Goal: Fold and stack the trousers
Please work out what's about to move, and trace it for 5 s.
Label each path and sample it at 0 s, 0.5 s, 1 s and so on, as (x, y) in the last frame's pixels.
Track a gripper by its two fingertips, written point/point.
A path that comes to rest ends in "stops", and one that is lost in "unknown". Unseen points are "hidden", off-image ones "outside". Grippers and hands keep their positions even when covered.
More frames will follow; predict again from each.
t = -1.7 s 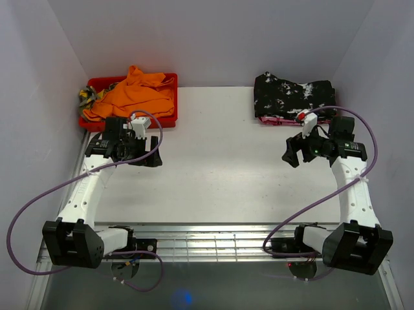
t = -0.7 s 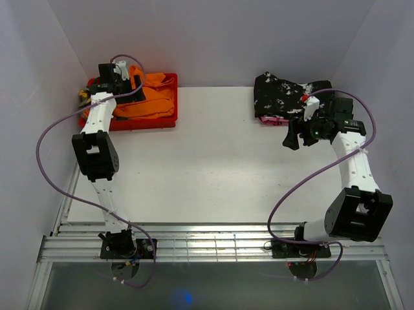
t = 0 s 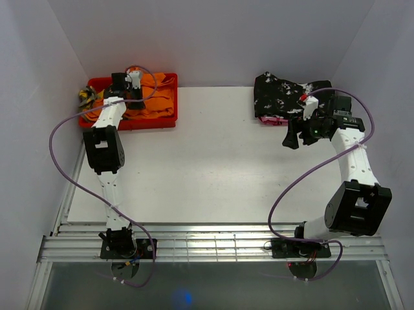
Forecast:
orange trousers: (136, 99) (179, 142) (222, 185) (234, 198) (234, 198) (239, 190) (230, 168) (234, 162) (254, 172) (256, 172) (258, 171)
robot's left gripper: (145, 107)/(145, 107) (150, 62)/(150, 62) (173, 25)/(173, 25) (174, 119)/(185, 121) (164, 140)/(174, 148) (193, 132)/(201, 141) (208, 149)/(209, 151) (178, 124)/(178, 124) (211, 154)/(215, 165) (179, 144)/(185, 157) (188, 174)/(190, 191)
robot's right gripper: (283, 143)/(298, 137) (279, 137)/(293, 129) (277, 129)/(290, 117) (279, 152)/(291, 139) (286, 193)/(296, 183) (295, 197)/(295, 197) (307, 156)/(307, 156) (302, 135)/(302, 135) (331, 145)/(331, 145) (351, 143)/(351, 143) (351, 144)/(351, 144)

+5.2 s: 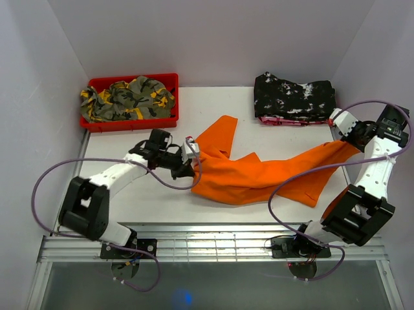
orange trousers: (260, 170) (246, 155) (254, 153) (254, 152) (254, 152) (252, 160) (250, 170) (252, 169) (252, 168) (245, 165) (238, 162)
robot's left gripper: (194, 174)/(194, 174) (151, 143)/(151, 143) (187, 109)/(188, 110) (186, 125)/(191, 137) (193, 159)/(194, 169) (196, 159)/(196, 161) (201, 161)/(201, 161) (183, 182)/(183, 197) (171, 207)/(170, 221) (175, 204)/(175, 204) (167, 148)/(167, 148)
robot's right gripper: (354, 140)/(354, 140) (344, 131)/(344, 131) (339, 129)/(340, 128) (335, 158)/(343, 145) (305, 205)/(307, 193) (312, 195)/(312, 195) (322, 178)/(323, 176) (308, 197)/(312, 183) (307, 198)/(312, 186) (308, 195)/(313, 183) (309, 190)/(313, 178)

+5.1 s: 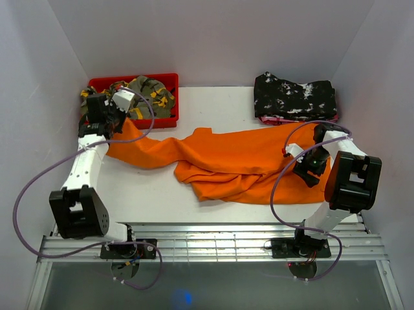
orange trousers: (237, 162) (237, 164) (237, 164) (241, 163) (249, 163) (256, 165) (258, 165) (256, 165) (249, 166) (243, 170) (242, 171)
robot's left gripper: (118, 119)/(122, 121) (167, 153)/(168, 158) (166, 159)/(169, 170) (151, 167)/(151, 168) (221, 114)/(221, 114) (214, 124)/(222, 135) (188, 131)/(198, 140) (187, 144)/(187, 144) (135, 155)/(135, 155) (135, 161)/(148, 176) (183, 112)/(196, 122)
robot's right gripper: (309, 187)/(314, 175) (307, 184)/(312, 173) (303, 174)/(309, 163) (303, 179)/(309, 168) (302, 178)/(308, 168) (302, 180)/(308, 170) (305, 187)/(310, 177) (307, 188)/(313, 179) (311, 188)/(317, 180) (307, 184)/(313, 175) (303, 172)/(310, 163)

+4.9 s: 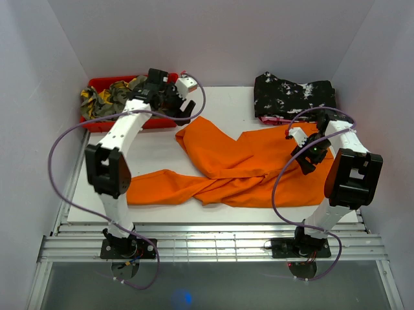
orange trousers: (242, 170) (242, 171) (242, 169) (252, 174) (256, 176) (256, 176) (256, 176) (256, 176) (230, 170) (223, 167) (219, 166)
robot's left gripper: (176, 109)/(189, 122) (187, 129)/(198, 137) (190, 127)/(190, 127) (260, 175)/(264, 194) (233, 114)/(243, 129) (253, 138)/(260, 148) (263, 150)/(270, 161) (263, 155)/(263, 155) (152, 94)/(152, 94) (97, 167)/(97, 167) (83, 138)/(99, 137)
robot's right gripper: (304, 174)/(311, 164) (302, 172)/(310, 163) (302, 172)/(309, 164) (309, 170)/(317, 164) (313, 179)/(321, 174) (315, 178)/(323, 173) (315, 178)/(324, 172) (315, 178)/(323, 173) (318, 183)/(326, 177) (323, 185)/(331, 179) (322, 185)/(331, 179)

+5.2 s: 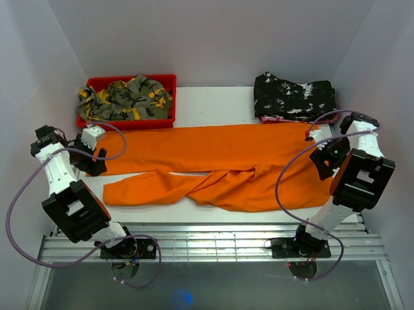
robot's left gripper: (93, 159)/(107, 169) (126, 194)/(130, 214) (128, 182)/(128, 182) (125, 155)/(125, 155) (109, 156)/(118, 147) (97, 146)/(110, 163) (115, 165)/(120, 184) (103, 145)/(105, 150) (105, 150)/(105, 151) (101, 194)/(101, 194) (109, 198)/(109, 197)
robot's right gripper: (321, 180)/(329, 170) (319, 195)/(327, 184) (321, 194)/(329, 184) (325, 185)/(335, 176) (325, 186)/(335, 176) (324, 186)/(333, 176) (320, 192)/(329, 183) (318, 194)/(327, 186) (321, 192)/(330, 185) (326, 188)/(336, 180) (332, 200)/(344, 195)

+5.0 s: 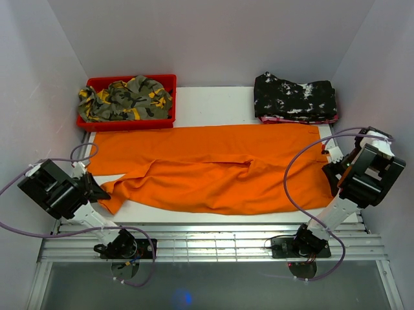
orange trousers: (215, 169) (211, 171) (208, 167) (208, 167) (208, 167) (207, 169) (206, 173) (207, 173) (211, 177) (214, 183) (214, 183)
robot's left gripper: (109, 198)/(110, 197) (100, 200)/(101, 199) (82, 204)/(92, 196) (81, 190)/(93, 189) (97, 210)/(107, 214) (87, 230)/(87, 230) (71, 195)/(74, 196) (108, 151)/(113, 152) (119, 158)/(121, 158) (116, 147)/(121, 149) (108, 116)/(118, 121)
robot's right gripper: (333, 196)/(345, 190) (337, 203)/(337, 203) (341, 199)/(347, 196) (342, 190)/(349, 185) (329, 195)/(334, 192) (331, 197)/(337, 194) (328, 193)/(334, 190) (301, 151)/(305, 147) (307, 164)/(310, 163) (313, 159)/(323, 148) (315, 142)/(320, 131)

